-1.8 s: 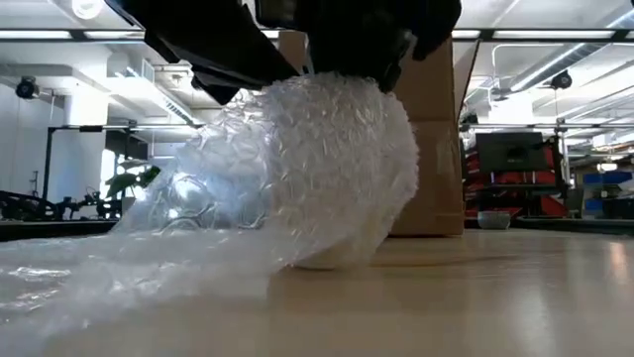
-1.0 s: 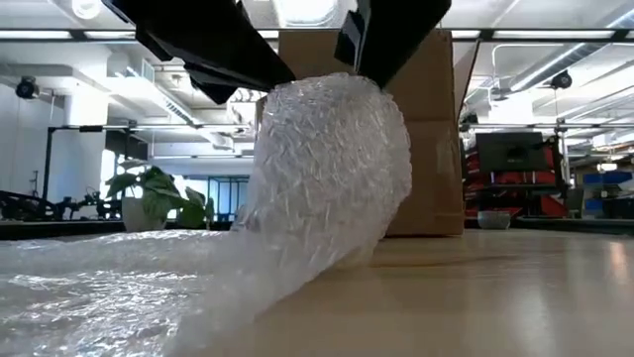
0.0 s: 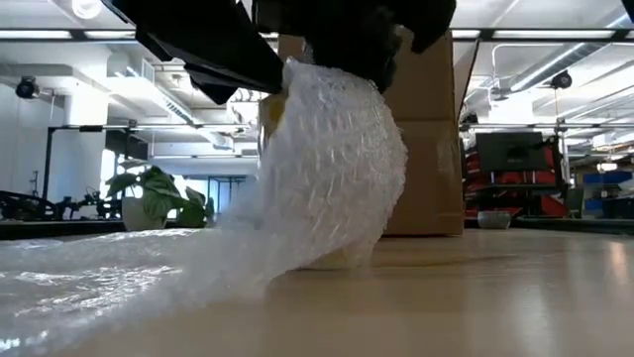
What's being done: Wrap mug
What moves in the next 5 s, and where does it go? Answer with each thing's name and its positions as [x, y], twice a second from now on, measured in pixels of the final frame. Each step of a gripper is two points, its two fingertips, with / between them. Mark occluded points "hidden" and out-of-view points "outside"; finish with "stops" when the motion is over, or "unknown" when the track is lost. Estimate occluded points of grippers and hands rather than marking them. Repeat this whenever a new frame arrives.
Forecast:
yellow polka dot mug: [325, 178] [325, 178] [325, 178] [325, 178] [325, 178] [320, 177] [300, 176] [271, 175] [260, 175] stops
clear bubble wrap sheet: [214, 230] [212, 234] [212, 234] [212, 234] [211, 234] [199, 234] [183, 206] [167, 160] [160, 143] [162, 147] [171, 154]
left gripper: [293, 85]/[275, 97] [273, 40]/[210, 65] [98, 57]/[69, 83] [4, 91]/[0, 109] outside outside outside [226, 64]/[203, 79] [222, 63]/[200, 78] [229, 59]/[204, 76] [222, 62]/[190, 75]
right gripper: [332, 109]/[355, 113] [363, 38]/[392, 77] [420, 36]/[448, 116] [442, 65]/[452, 162] [427, 160]/[434, 166] [405, 159]/[412, 167] [372, 154]/[379, 162] [336, 149]/[342, 157] [335, 110]/[341, 118] [300, 79]/[310, 88] [275, 93]/[290, 103]

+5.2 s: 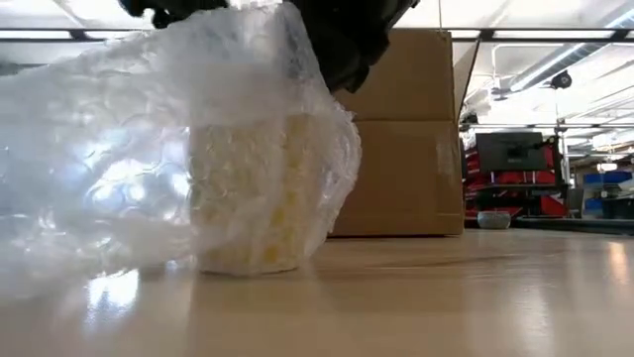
yellow polka dot mug: [262, 175] [263, 175] [265, 175] [274, 175] [274, 175] [275, 175] [275, 175] [279, 175] [287, 175] stops
clear bubble wrap sheet: [176, 157] [175, 141] [179, 127] [205, 120] [213, 122] [221, 125] [224, 126] [262, 143] [280, 147] [285, 153] [287, 161]
left gripper: [213, 64]/[178, 74] [180, 55]/[137, 67] [163, 50]/[117, 62] [206, 62]/[174, 67] [219, 66]/[190, 74] [232, 70]/[206, 81] [238, 71]/[213, 87] [242, 90]/[217, 106] [243, 98]/[218, 119] [241, 87]/[203, 104] [239, 71]/[183, 82]
right gripper: [277, 104]/[295, 114] [278, 106]/[296, 116] [281, 107]/[298, 116] [285, 104]/[302, 113] [281, 104]/[299, 113] [277, 104]/[296, 113] [275, 104]/[295, 113] [279, 104]/[298, 113] [276, 72]/[298, 80] [282, 83]/[302, 90] [289, 107]/[309, 113]

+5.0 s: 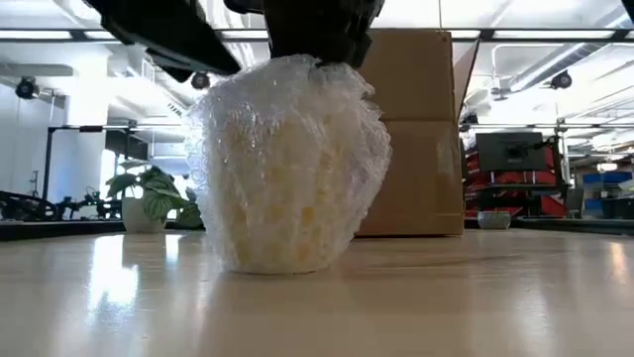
yellow polka dot mug: [289, 175] [302, 173] [309, 173] [317, 173] [315, 173] [310, 173] [305, 173] [302, 173] [294, 172] [279, 172] [271, 173]
clear bubble wrap sheet: [287, 161] [297, 154] [302, 156] [307, 156] [302, 155] [297, 156] [292, 156] [291, 153] [269, 156] [233, 162] [211, 167]
left gripper: [239, 71]/[183, 82] [213, 114]/[180, 140] [180, 97]/[131, 138] [182, 152]/[170, 155] [210, 165]/[192, 173] [204, 79]/[165, 123] [229, 73]/[191, 116] [248, 91]/[216, 124] [246, 89]/[207, 121] [244, 86]/[193, 117] [245, 83]/[186, 115]
right gripper: [289, 107]/[309, 113] [295, 93]/[319, 97] [295, 99]/[325, 103] [299, 101]/[327, 105] [295, 99]/[323, 103] [292, 99]/[319, 103] [284, 92]/[309, 96] [309, 40]/[335, 48] [322, 33]/[349, 47] [310, 76]/[337, 91] [299, 24]/[317, 81]

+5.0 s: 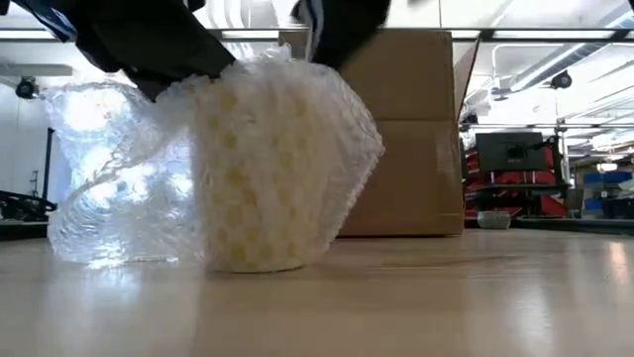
yellow polka dot mug: [271, 173] [272, 173] [272, 174] [274, 174] [275, 175] [278, 175] [281, 174] [285, 174] [285, 174] [287, 174] [292, 174]
clear bubble wrap sheet: [211, 167] [211, 169] [211, 172] [229, 167] [247, 162] [260, 160] [267, 163] [274, 166] [273, 167] [274, 166] [278, 165]
left gripper: [245, 83]/[186, 115] [236, 57]/[173, 100] [228, 30]/[160, 85] [225, 51]/[167, 94] [222, 72]/[174, 102] [223, 86]/[183, 110] [232, 91]/[194, 118] [241, 97]/[205, 126] [228, 83]/[180, 111] [227, 81]/[174, 109] [244, 94]/[200, 124]
right gripper: [299, 24]/[317, 81] [285, 62]/[303, 96] [271, 101]/[289, 111] [268, 103]/[287, 113] [265, 104]/[285, 114] [266, 106]/[286, 115] [272, 107]/[292, 115] [279, 109]/[298, 115] [272, 112]/[293, 120] [269, 112]/[291, 120] [269, 98]/[290, 102]

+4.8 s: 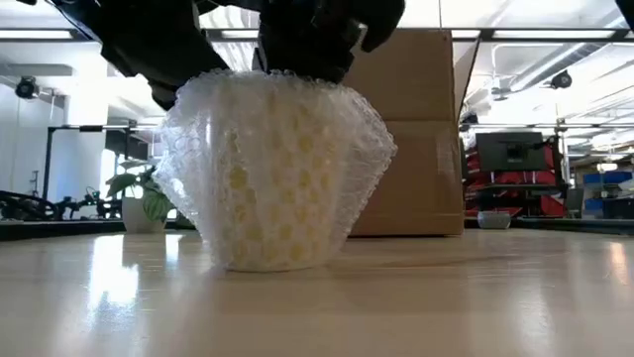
left gripper: [243, 94]/[198, 123] [245, 93]/[202, 125] [248, 92]/[207, 127] stops
right gripper: [271, 111]/[293, 119] [265, 78]/[285, 77] [264, 61]/[282, 56] [280, 106]/[303, 114] [283, 109]/[306, 117] [286, 112]/[310, 120] [283, 67]/[304, 98] [282, 69]/[302, 94] [295, 69]/[309, 79] [305, 53]/[319, 77] [293, 71]/[319, 110]

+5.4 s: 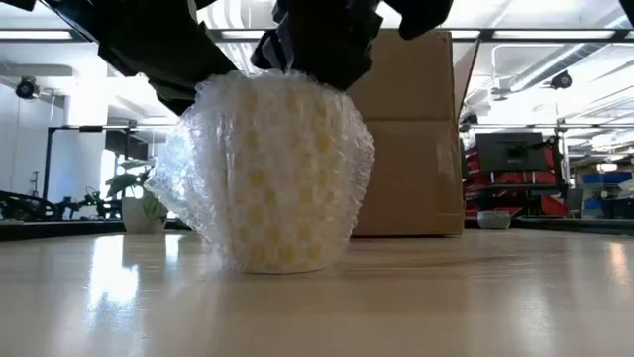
yellow polka dot mug: [290, 173] [289, 173] [289, 173] [289, 173] [289, 170] [286, 164] [281, 163] [278, 166] [274, 167] [271, 166] [269, 165]
clear bubble wrap sheet: [266, 170] [267, 168] [268, 169] [267, 169] [269, 165] [265, 158] [258, 158] [253, 163] [249, 165] stops
left gripper: [250, 91]/[208, 125] [248, 89]/[206, 124] [249, 90]/[207, 124] [154, 75]/[139, 106] [191, 92]/[171, 126] [220, 78]/[192, 112] [229, 67]/[198, 99] [228, 72]/[198, 103] [225, 76]/[196, 106] [217, 77]/[191, 109] [213, 77]/[188, 111]
right gripper: [277, 89]/[307, 117] [267, 12]/[279, 75] [275, 91]/[303, 115] [269, 97]/[297, 117] [268, 93]/[296, 113] [269, 84]/[295, 106] [267, 80]/[293, 104] [264, 82]/[289, 106] [258, 80]/[283, 105] [250, 71]/[273, 99] [246, 65]/[267, 95]

